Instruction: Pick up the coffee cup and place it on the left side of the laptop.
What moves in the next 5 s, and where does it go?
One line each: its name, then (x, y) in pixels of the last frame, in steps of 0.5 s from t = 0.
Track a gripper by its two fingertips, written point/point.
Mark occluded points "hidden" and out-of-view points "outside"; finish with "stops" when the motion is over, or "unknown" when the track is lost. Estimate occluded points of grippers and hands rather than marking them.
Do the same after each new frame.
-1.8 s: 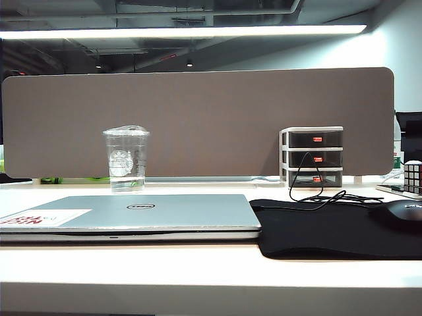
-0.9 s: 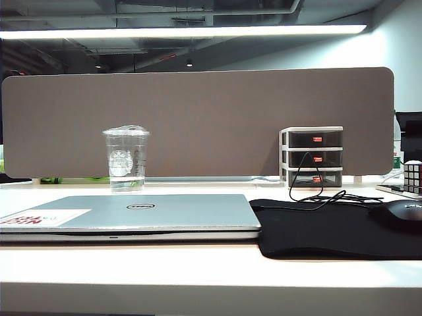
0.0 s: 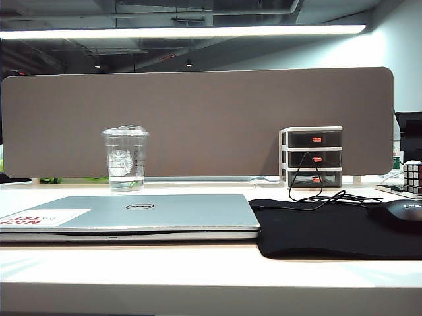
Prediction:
robot's left gripper: outside outside outside (3, 62)/(43, 47) (23, 70)/(61, 75) (77, 126)/(102, 129) (85, 146)/(104, 146) (106, 161)/(120, 160) (123, 164)/(136, 164) (126, 169)/(141, 167) (130, 162)/(140, 161)

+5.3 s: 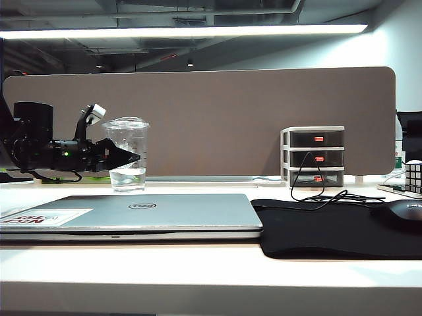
clear plastic coffee cup with lid: (127, 153) (96, 135) (36, 131) (15, 146) (0, 159) hidden hidden hidden hidden hidden hidden
robot's left gripper: (131, 158)/(140, 157) (99, 140)/(109, 137) (39, 137)/(53, 134) outside/(1, 145) outside outside outside outside outside outside outside

